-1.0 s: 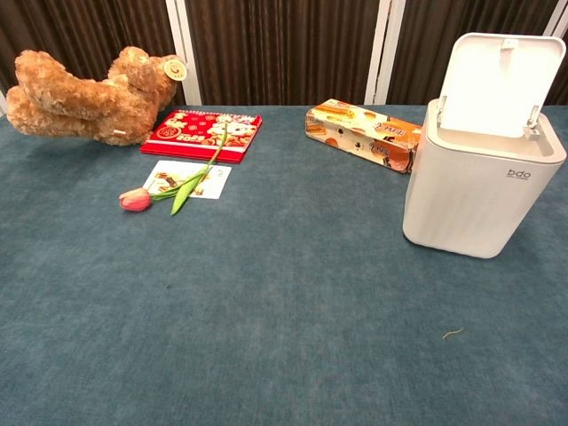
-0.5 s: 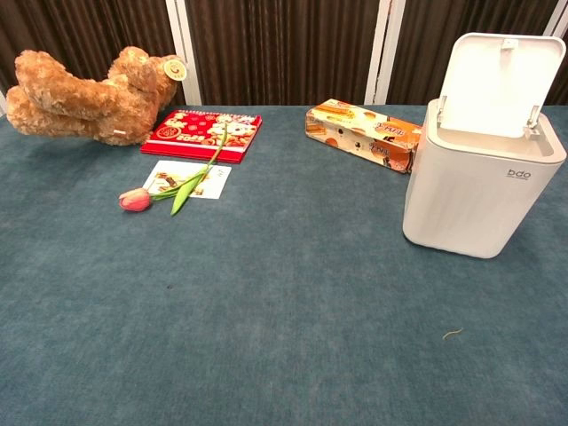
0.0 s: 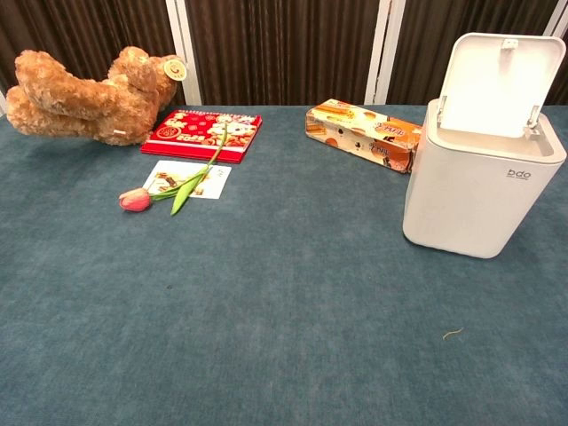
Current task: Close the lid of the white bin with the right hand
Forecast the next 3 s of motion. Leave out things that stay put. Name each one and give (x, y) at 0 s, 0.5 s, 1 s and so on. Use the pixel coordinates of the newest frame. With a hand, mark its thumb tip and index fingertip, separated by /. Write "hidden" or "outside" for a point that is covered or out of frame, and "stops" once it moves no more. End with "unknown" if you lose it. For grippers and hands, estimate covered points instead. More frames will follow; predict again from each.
white bin lid: (501, 85) (501, 85) (501, 88) (498, 107) (493, 129) stops
right robot hand: outside outside (564, 67)/(506, 42) (566, 111)/(501, 92) (566, 131)/(495, 118) (566, 99)/(493, 86) outside

